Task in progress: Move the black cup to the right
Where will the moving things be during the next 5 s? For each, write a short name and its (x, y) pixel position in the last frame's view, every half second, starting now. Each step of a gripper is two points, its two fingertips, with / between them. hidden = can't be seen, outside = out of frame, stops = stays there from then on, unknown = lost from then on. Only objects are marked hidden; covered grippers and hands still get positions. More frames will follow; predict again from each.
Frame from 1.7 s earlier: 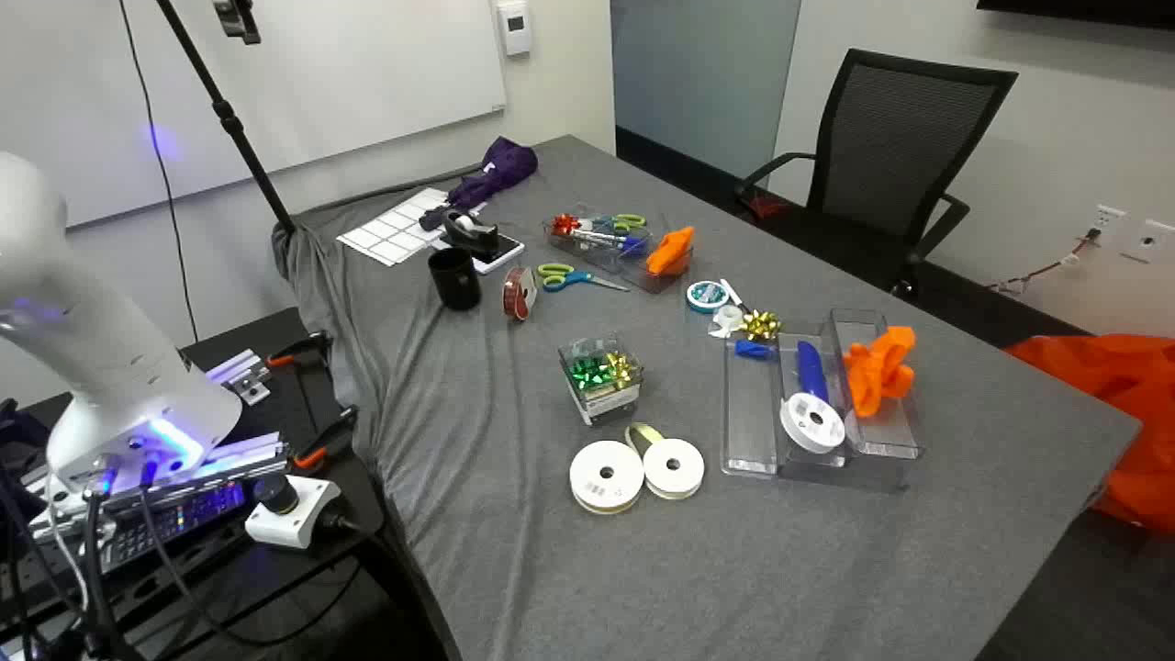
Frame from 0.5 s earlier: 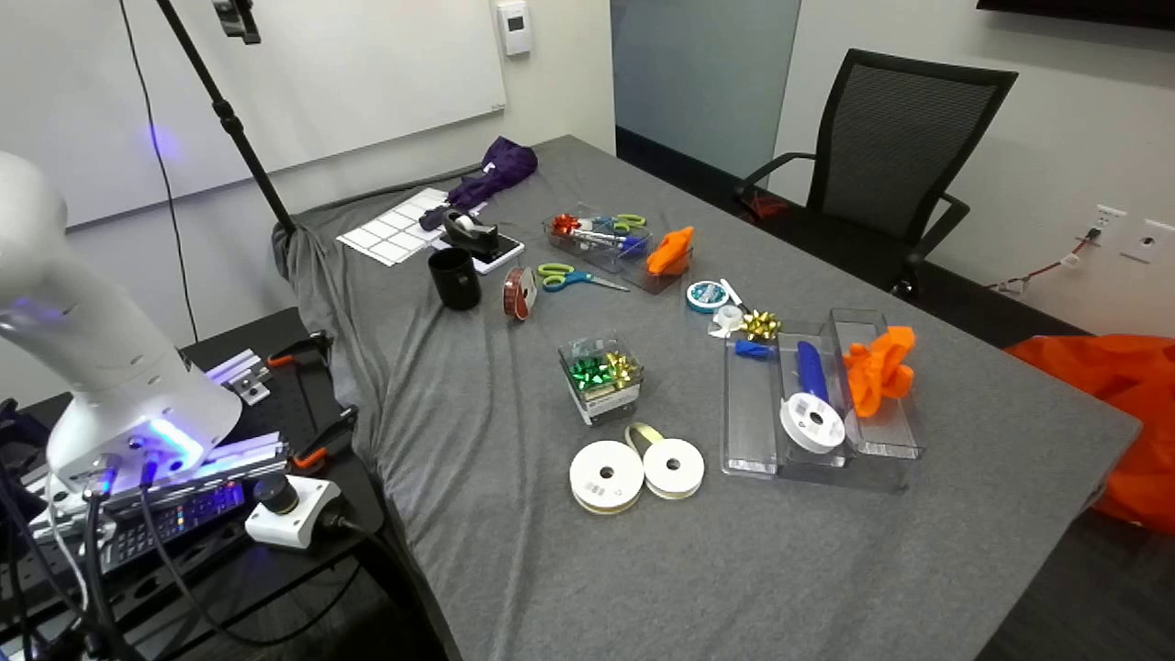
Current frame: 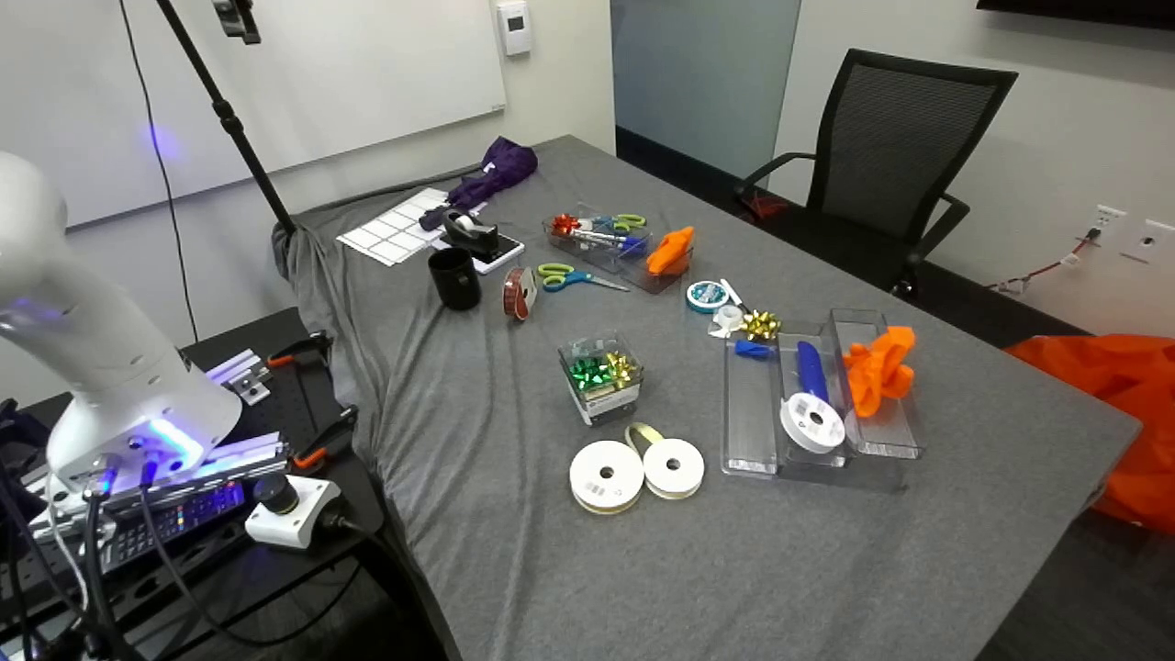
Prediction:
gripper: (242, 31)/(256, 39) (242, 31)/(256, 39) (242, 31)/(256, 39) (242, 31)/(256, 39) (244, 34)/(261, 41) (285, 91)/(321, 84) (347, 149)/(385, 124) (354, 161)/(394, 135) (363, 173)/(405, 147) (412, 218)/(456, 193) (433, 263)/(475, 241)

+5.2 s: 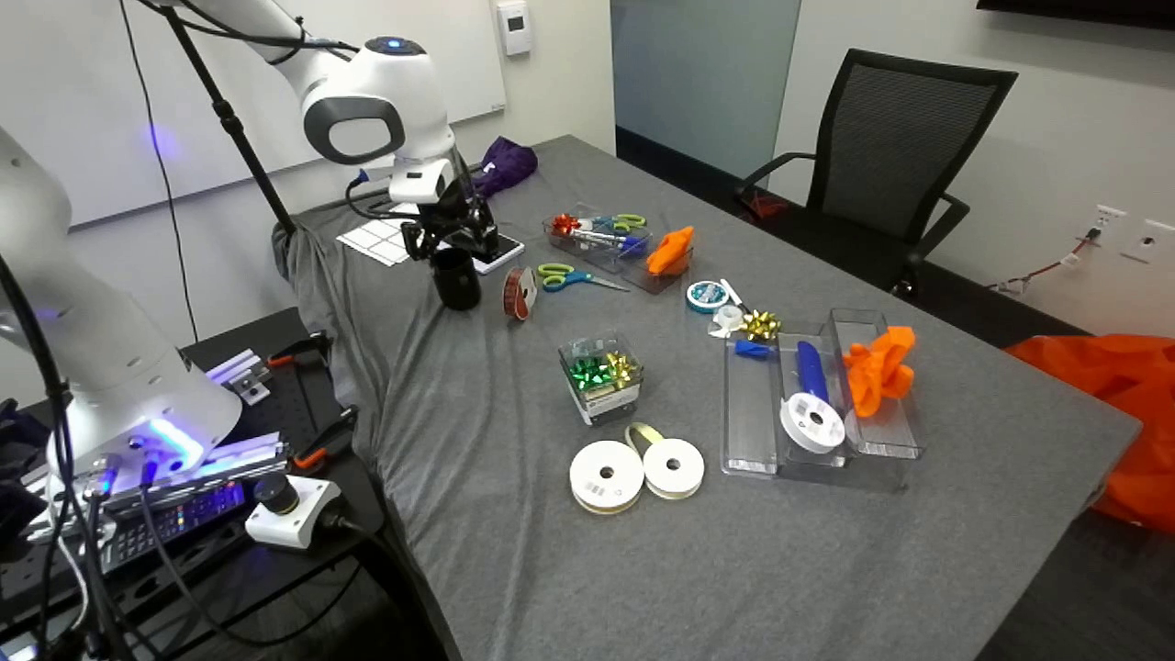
black cup: (455, 279) (455, 279) (455, 279) (455, 279) (455, 279) (457, 280) (457, 290) (458, 320) (458, 349) (461, 375) (474, 387)
gripper: (439, 271)/(480, 249) (440, 272)/(481, 250) (443, 293)/(486, 274) (447, 305)/(491, 291) (460, 306)/(485, 297) (469, 307)/(477, 304) (476, 315)/(482, 311) (481, 325)/(485, 319) (492, 361)/(492, 354) (507, 386)/(503, 381) (528, 410)/(521, 406)

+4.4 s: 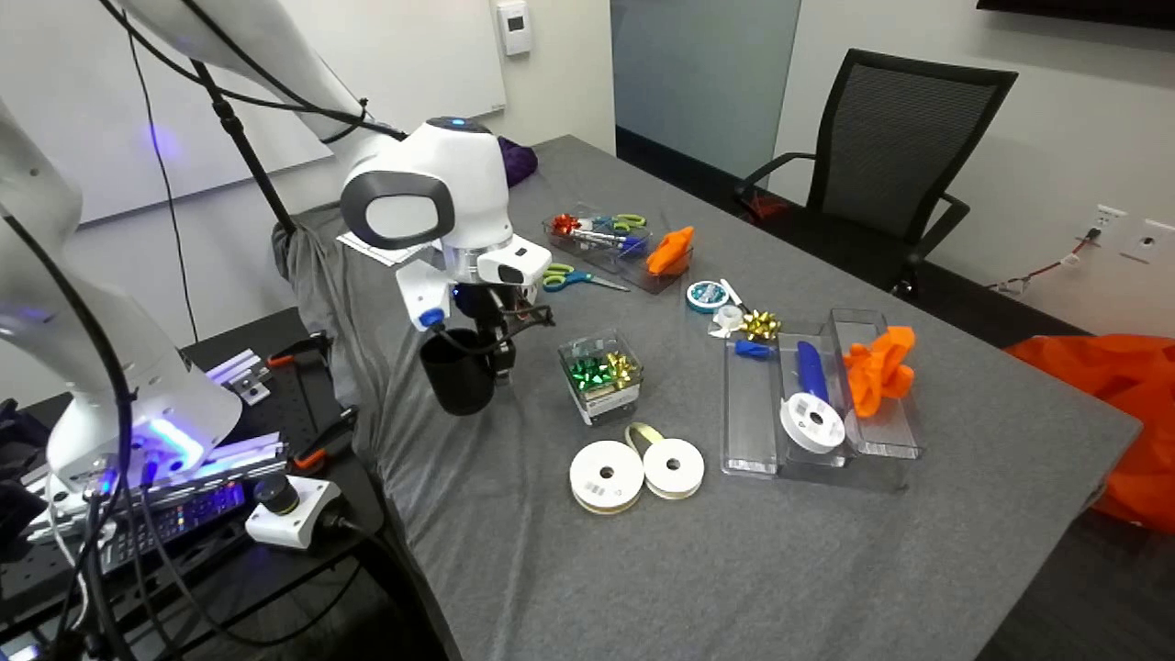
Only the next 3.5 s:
black cup: (459, 373) (471, 385) (484, 396) (493, 404) stops
gripper: (504, 382)/(500, 375) (525, 407)/(519, 403) (531, 410)/(523, 407) (526, 397)/(517, 394) (523, 395)/(514, 392) (530, 399)/(507, 390) (534, 390)/(494, 370) (517, 350)/(487, 321)

